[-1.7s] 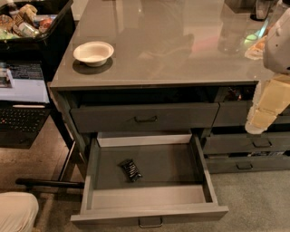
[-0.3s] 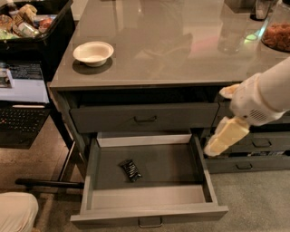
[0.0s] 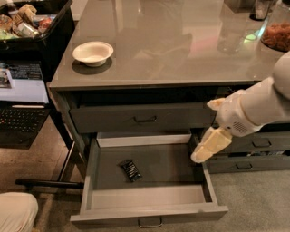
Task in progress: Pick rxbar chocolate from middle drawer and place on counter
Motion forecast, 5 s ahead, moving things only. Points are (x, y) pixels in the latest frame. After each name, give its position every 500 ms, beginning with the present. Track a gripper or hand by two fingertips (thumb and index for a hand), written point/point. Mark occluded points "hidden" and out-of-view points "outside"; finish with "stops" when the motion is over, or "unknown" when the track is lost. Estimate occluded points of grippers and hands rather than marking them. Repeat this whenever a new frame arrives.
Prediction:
robot gripper: (194, 159)/(208, 104) (175, 169)/(192, 118) (163, 174)/(181, 126) (155, 175)/(173, 131) (147, 177)/(165, 135) (141, 180)/(158, 141) (134, 183)/(150, 146) (128, 184)/(143, 148) (125, 186)/(137, 151) (126, 183)/(135, 155) (128, 179)/(134, 159)

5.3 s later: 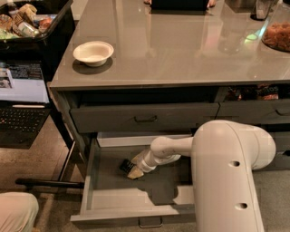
black RXBAR chocolate bar: (131, 169) (130, 169) (130, 169) (130, 169) (130, 171) (132, 171) (134, 168) (141, 159) (151, 152) (160, 141) (168, 130)
robot gripper: (129, 177)/(132, 161) (129, 187)/(135, 158) (130, 185)/(136, 158) (131, 180)/(135, 161) (132, 178)/(133, 165) (133, 178)/(135, 165) (135, 174)/(136, 161) (143, 166)/(143, 152) (154, 159)/(152, 145) (164, 148)/(161, 133) (171, 137)/(168, 121)
hand on the left: (150, 0)/(149, 3) (150, 0)/(149, 3) (150, 0)/(149, 3) (150, 0)/(149, 3) (150, 0)/(150, 2) (150, 1)/(151, 5) (149, 1)/(150, 8) (149, 1)/(153, 6) (149, 1)/(158, 5) outside outside
hand on the right: (210, 1)/(209, 6) (210, 1)/(209, 6) (210, 1)/(209, 6) (210, 1)/(210, 6) (211, 0)/(210, 5) (211, 1)/(209, 8) (210, 2)/(208, 10) (210, 2)/(204, 7) (208, 2)/(197, 5) outside outside

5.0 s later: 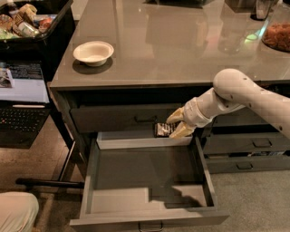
black RXBAR chocolate bar: (168, 130) (171, 128) (179, 121) (181, 97) (180, 80) (179, 67) (176, 62) (175, 60) (173, 58) (173, 57) (171, 57)
black laptop: (178, 1) (176, 1) (174, 1) (172, 1) (166, 2) (160, 2) (156, 1) (156, 1) (156, 1) (156, 1) hidden
robot gripper: (171, 137)/(168, 121) (174, 135)/(171, 119) (181, 128)/(178, 110) (185, 106)/(182, 87) (183, 88)/(183, 69) (180, 76)/(183, 59) (176, 72)/(183, 56) (175, 70)/(182, 55) (172, 68)/(180, 53) (171, 66)/(181, 53) (168, 65)/(179, 53)

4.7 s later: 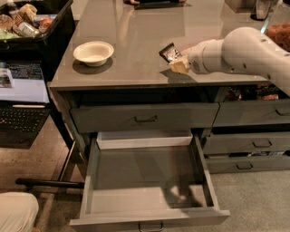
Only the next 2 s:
black RXBAR chocolate bar: (174, 57) (169, 57) (165, 57) (163, 60) (165, 67)
robot gripper: (170, 66)/(182, 53) (167, 65)/(177, 53) (164, 65)/(173, 52) (161, 65)/(170, 52) (160, 67)/(170, 53)

